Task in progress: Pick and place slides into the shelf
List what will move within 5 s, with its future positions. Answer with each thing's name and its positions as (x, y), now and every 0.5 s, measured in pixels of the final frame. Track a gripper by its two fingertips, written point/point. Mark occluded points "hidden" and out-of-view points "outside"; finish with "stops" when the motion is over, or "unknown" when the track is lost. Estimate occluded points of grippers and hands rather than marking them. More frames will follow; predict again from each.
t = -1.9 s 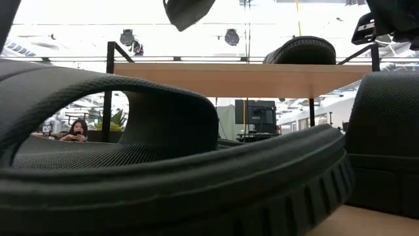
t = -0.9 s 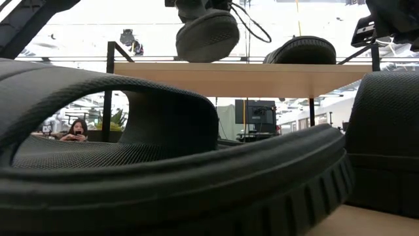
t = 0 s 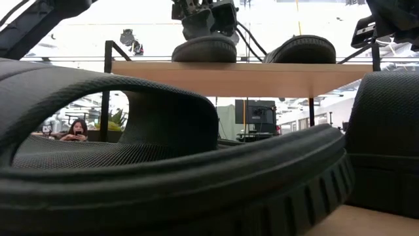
robot's left gripper: (201, 44)/(201, 44) (204, 57)/(201, 52) (207, 65)/(196, 40) (212, 58)/(197, 25) (209, 68)/(197, 46) (207, 49)/(194, 29) (171, 32)/(169, 28) (146, 36)/(146, 36) (125, 80)/(125, 80) (118, 95)/(118, 95) (125, 82)/(125, 82)
robot's right gripper: outside outside outside outside outside outside (376, 1)/(376, 1) outside (410, 11)/(410, 11) (392, 30)/(392, 30) (366, 45)/(366, 45)

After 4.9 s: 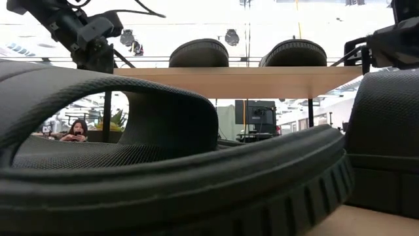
robot's left gripper: (125, 84)/(125, 84) (122, 77)/(122, 77) (115, 85)/(115, 85) (113, 88)/(113, 88) (107, 85)/(107, 85) (100, 69)/(100, 69) (95, 31)/(95, 31) (105, 17)/(105, 17) (108, 37)/(108, 37) (109, 37)/(109, 37) (110, 33)/(109, 33)
robot's right gripper: (370, 43)/(370, 43) (352, 54)/(352, 54) (369, 42)/(369, 42) (392, 40)/(392, 40) (377, 39)/(377, 39) outside outside outside outside outside outside

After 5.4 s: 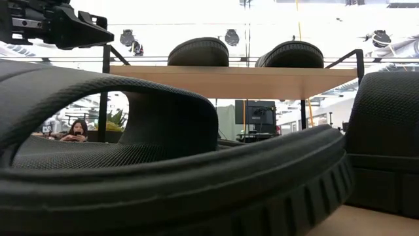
black slide sandal: (396, 147) (396, 147) (396, 147) (396, 147) (396, 147) (396, 147) (396, 147) (396, 147) (396, 147) (390, 147) (373, 145)
robot's left gripper: (108, 37)/(108, 37) (110, 30)/(110, 30) (110, 31)/(110, 30) (110, 30)/(110, 30) (111, 29)/(110, 29) (111, 26)/(111, 26) (112, 25)/(111, 24) (115, 24)/(115, 24) (115, 28)/(115, 28) stops
robot's right gripper: outside outside outside outside outside outside outside outside outside outside/(394, 70) (387, 149)/(344, 104)

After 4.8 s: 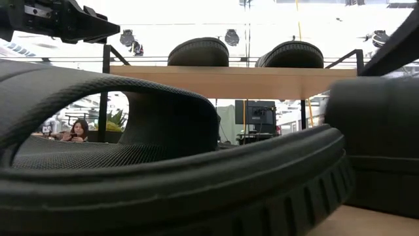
black slide sandal: (381, 147) (360, 141) (339, 97) (351, 93) (347, 113) (340, 130) (338, 144) (333, 147) stops
robot's right gripper: outside/(357, 73) (352, 139)/(348, 134) (348, 39)/(348, 38) (364, 66)/(364, 66) (325, 99)/(325, 99) (325, 121)/(324, 119) (326, 138)/(324, 131) (321, 131)/(318, 114) (343, 75)/(336, 70) (372, 95)/(372, 95) (364, 152)/(364, 152)

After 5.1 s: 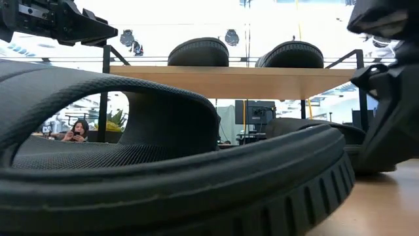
black slide sandal: (331, 147) (314, 147) (308, 146) stops
robot's left gripper: (113, 31)/(111, 30) (113, 31)/(111, 30) (113, 31)/(111, 30) (107, 26)/(105, 25) (103, 20)/(101, 20) (118, 27)/(118, 28) (125, 13)/(124, 13) (127, 23)/(125, 23) (129, 17)/(128, 17) (129, 31)/(129, 31) (127, 41)/(127, 41)
robot's right gripper: (356, 158)/(356, 158) (317, 165)/(317, 165) (316, 160)/(316, 160) (349, 10)/(349, 10) outside outside (352, 17)/(352, 17) outside outside (342, 10)/(342, 10) (356, 13)/(356, 13)

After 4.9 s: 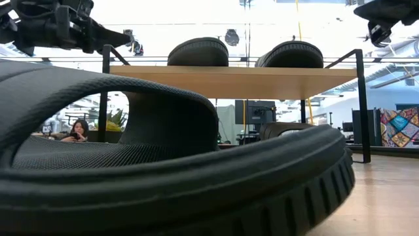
robot's left gripper: (129, 38)/(128, 38) (125, 58)/(125, 58) (118, 68)/(118, 68) (112, 62)/(112, 62) (112, 63)/(112, 63) (123, 64)/(123, 64) (122, 64)/(122, 64) (118, 63)/(118, 63) (120, 71)/(120, 71) (120, 70)/(120, 70) (116, 64)/(116, 64)
robot's right gripper: (355, 13)/(355, 13) (347, 29)/(347, 29) (357, 46)/(357, 46) (359, 59)/(359, 59) (354, 62)/(354, 62) (354, 60)/(354, 60) (360, 56)/(360, 56) (351, 60)/(351, 60) stops

